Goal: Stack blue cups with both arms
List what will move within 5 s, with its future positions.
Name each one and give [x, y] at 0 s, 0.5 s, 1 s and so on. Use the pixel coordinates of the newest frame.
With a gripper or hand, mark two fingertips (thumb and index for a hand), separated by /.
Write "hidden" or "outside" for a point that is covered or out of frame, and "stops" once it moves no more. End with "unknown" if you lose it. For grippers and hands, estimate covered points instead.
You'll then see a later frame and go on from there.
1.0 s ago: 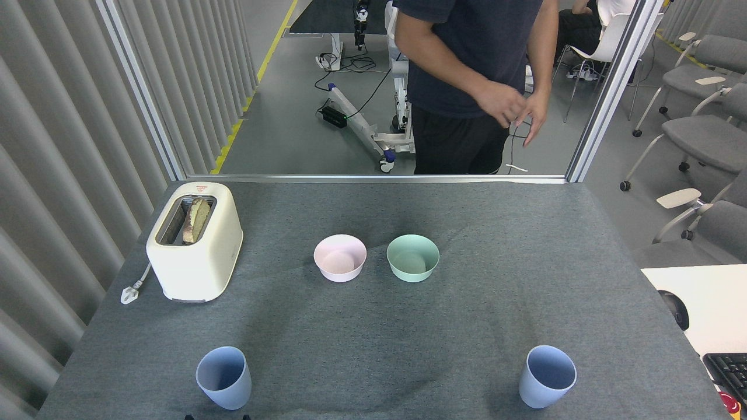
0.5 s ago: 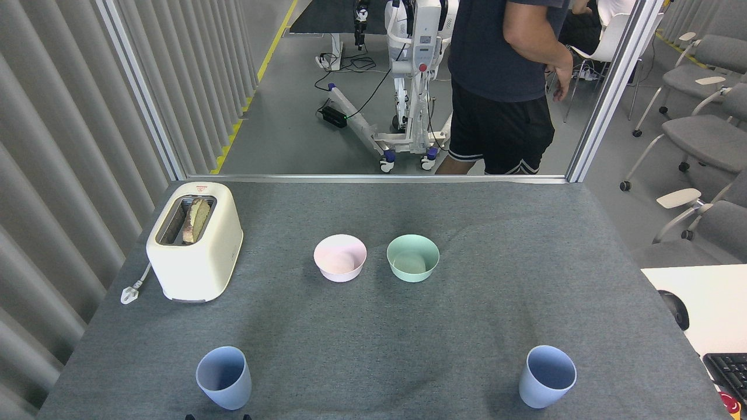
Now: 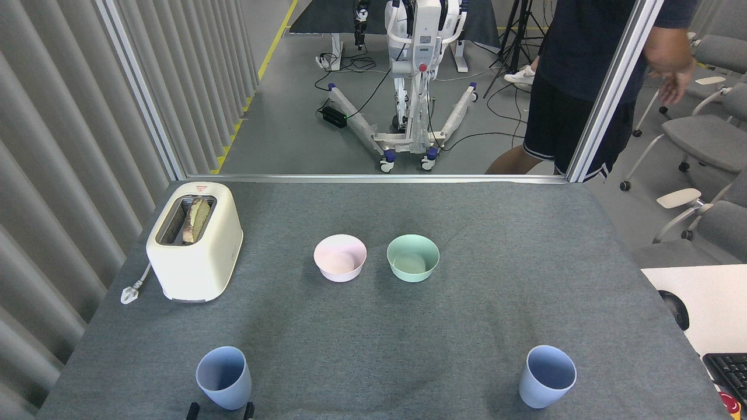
blue cup: [224, 377] [224, 377] [250, 367] [332, 367] [390, 386] [384, 385] stops
left gripper: [195, 405]/[250, 404] [200, 384]/[253, 382] [230, 378]/[276, 373] [309, 375]/[355, 379] [364, 385]/[410, 400] [358, 383]/[407, 401] [354, 383]/[407, 405] outside outside outside outside
hand on the left: [665, 91]/[670, 106] [699, 128]/[691, 133] [607, 112]/[612, 121] [589, 103]/[590, 112] [581, 115]/[576, 126] [578, 121]/[565, 134] [592, 113]/[583, 123] [591, 109]/[587, 119] stops
hand on the right: outside outside outside outside [679, 102]/[680, 116] [688, 118]/[693, 138] [710, 146]/[713, 170] [698, 147]/[698, 171] [705, 147]/[705, 173] [710, 143]/[711, 171] [711, 146]/[713, 171]

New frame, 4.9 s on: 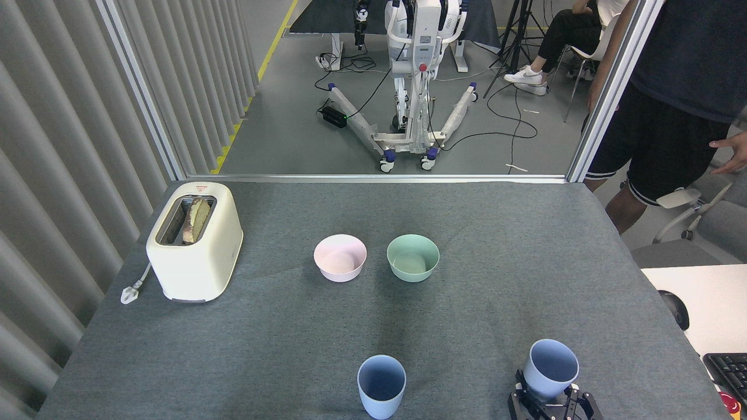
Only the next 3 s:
blue cup: [549, 369] [530, 349] [414, 317] [388, 337] [388, 358] [384, 370] [383, 372]
right gripper: [519, 373]/[573, 386] [500, 356]/[552, 368] [389, 329]/[444, 327] [363, 352]/[418, 346] [363, 372]/[417, 366] [358, 382]/[413, 362] [356, 365]/[413, 339]
hand on the right: [711, 145]/[713, 171] [710, 150]/[712, 171] [696, 150]/[696, 171] [703, 151]/[702, 171] stops

